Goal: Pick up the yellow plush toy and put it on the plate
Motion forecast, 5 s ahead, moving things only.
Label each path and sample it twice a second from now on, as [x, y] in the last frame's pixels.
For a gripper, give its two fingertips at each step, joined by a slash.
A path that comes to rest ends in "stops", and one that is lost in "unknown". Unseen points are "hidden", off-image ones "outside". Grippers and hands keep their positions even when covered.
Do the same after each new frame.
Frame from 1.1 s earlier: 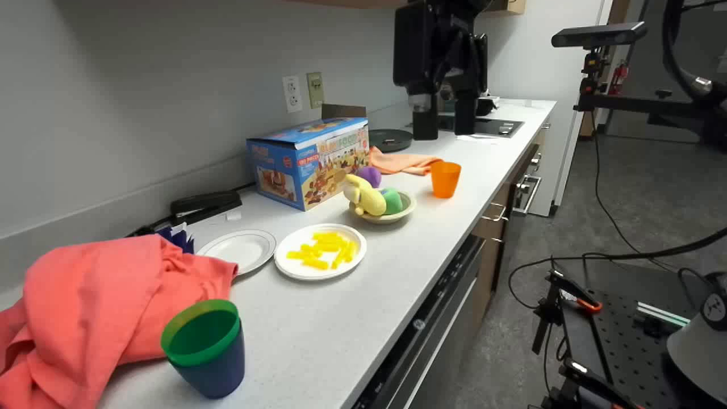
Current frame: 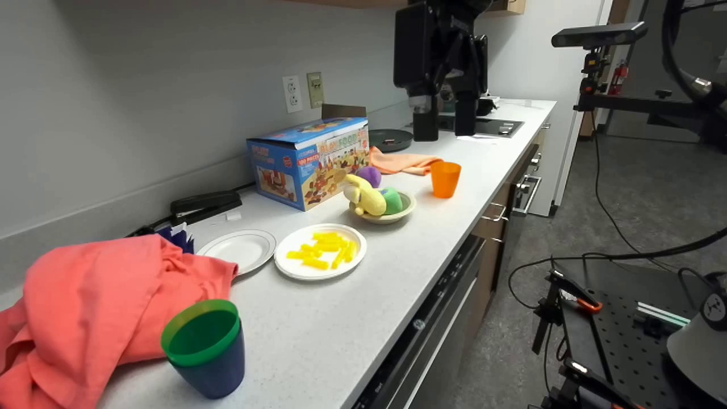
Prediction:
yellow plush toy: [365, 197] [365, 197] [365, 197] [365, 197] [365, 197] [364, 198] [351, 192] [329, 182] [303, 175] [260, 193] [239, 222]
gripper: [463, 134]/[428, 140] [463, 134]/[428, 140] [415, 151]/[379, 159] [391, 167]/[359, 181] [389, 181]/[359, 199] [389, 194]/[361, 212] [370, 195]/[357, 202] [354, 190]/[350, 192] [313, 171]/[309, 172] [270, 196]/[265, 197] [249, 223]/[244, 226]

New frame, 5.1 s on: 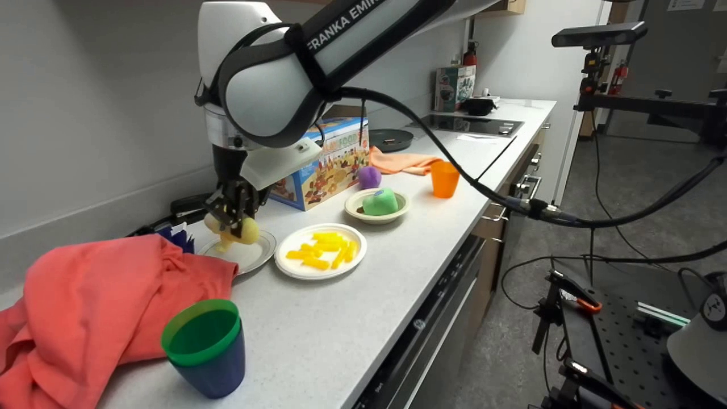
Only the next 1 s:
yellow plush toy: [233, 229] [240, 245] [241, 247]
gripper: [248, 226]/[238, 232] [251, 219]/[219, 238] [284, 204]/[244, 229]

